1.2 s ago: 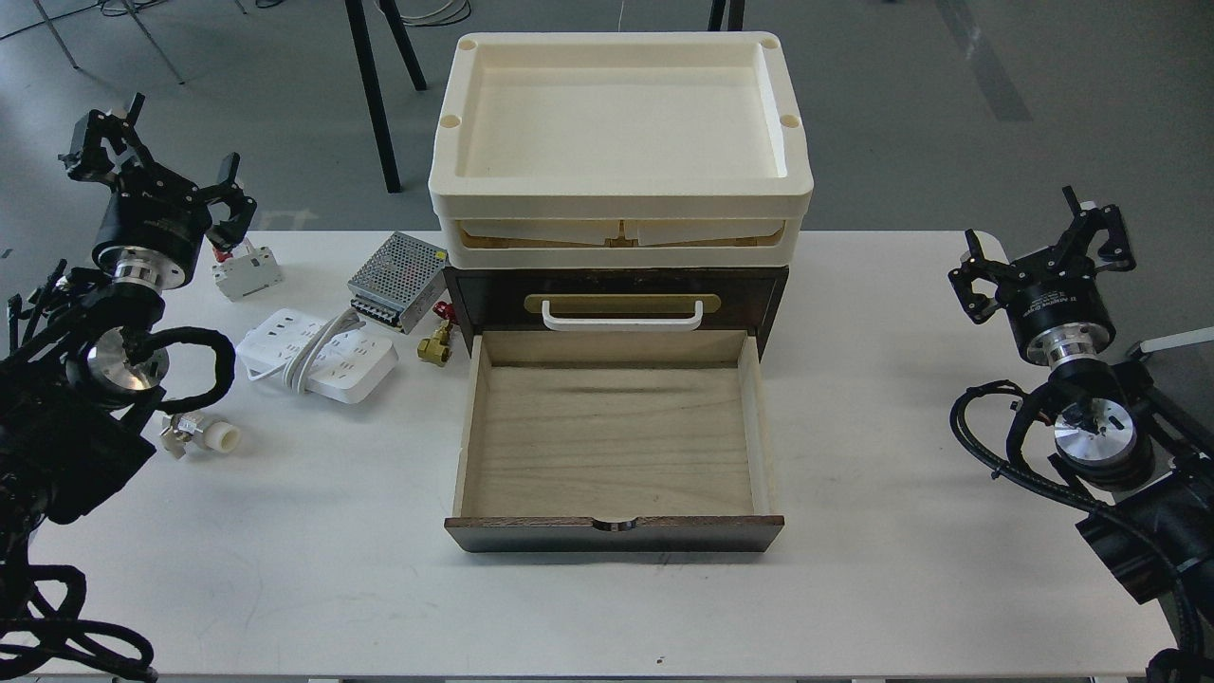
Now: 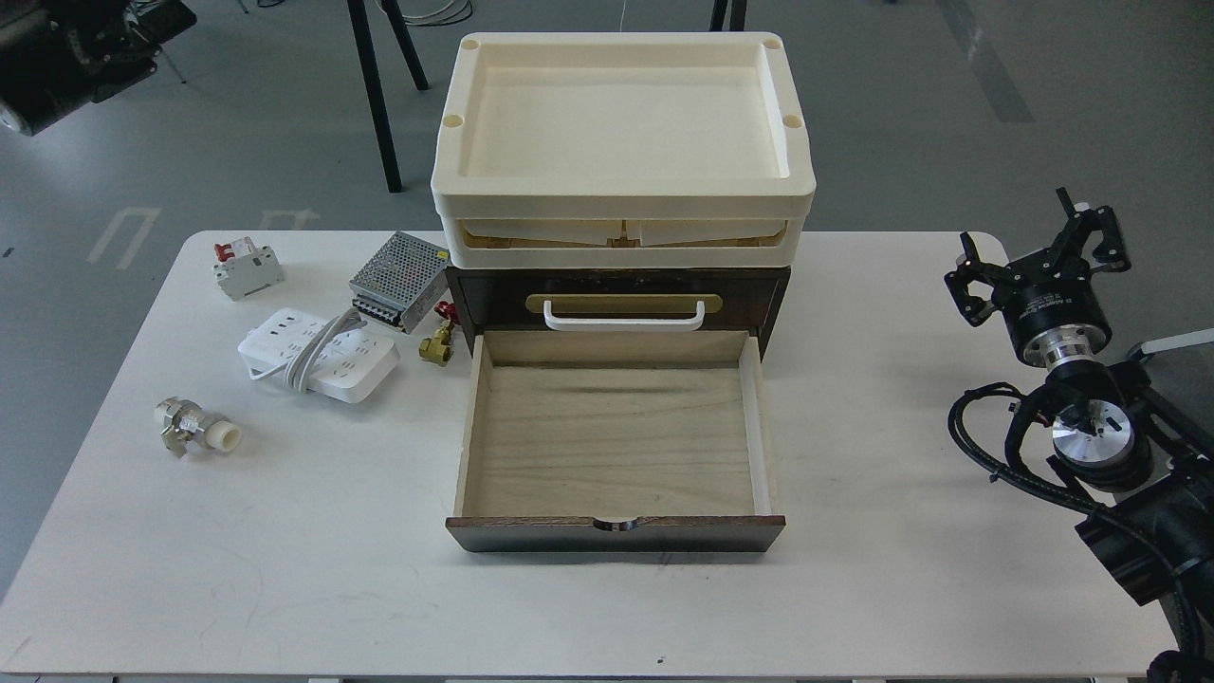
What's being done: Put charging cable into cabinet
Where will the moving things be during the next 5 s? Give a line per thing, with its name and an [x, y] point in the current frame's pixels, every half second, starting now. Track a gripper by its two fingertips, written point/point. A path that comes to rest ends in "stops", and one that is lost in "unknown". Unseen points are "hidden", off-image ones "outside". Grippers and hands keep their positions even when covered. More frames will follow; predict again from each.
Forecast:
white power strip with coiled cable: [319, 355] [319, 355] [319, 355] [318, 354] [299, 328] [188, 143] hidden hidden [829, 487] [707, 459] [619, 416]
robot's left gripper: outside/[196, 20] [295, 241]/[234, 215] [342, 337]/[292, 309] [313, 339]/[297, 331] [306, 319]/[303, 318] [131, 130]/[127, 129] outside [641, 54]/[637, 50] [829, 454]/[827, 445] [705, 419]/[702, 410] [629, 397]/[623, 384]

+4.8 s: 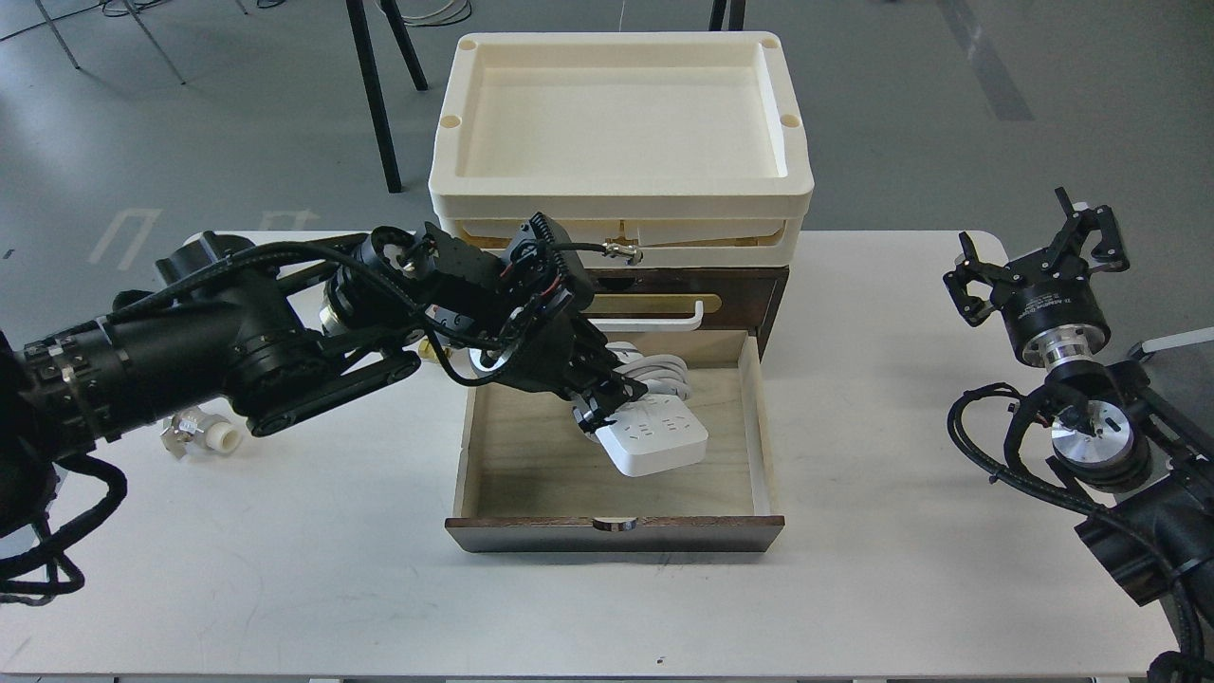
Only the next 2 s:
white power strip with coiled cable: [637, 410] [586, 427] stops
robot's left gripper: [640, 387]/[635, 377] [606, 402]/[579, 359] [730, 253]/[682, 242] outside [222, 7]/[318, 75]

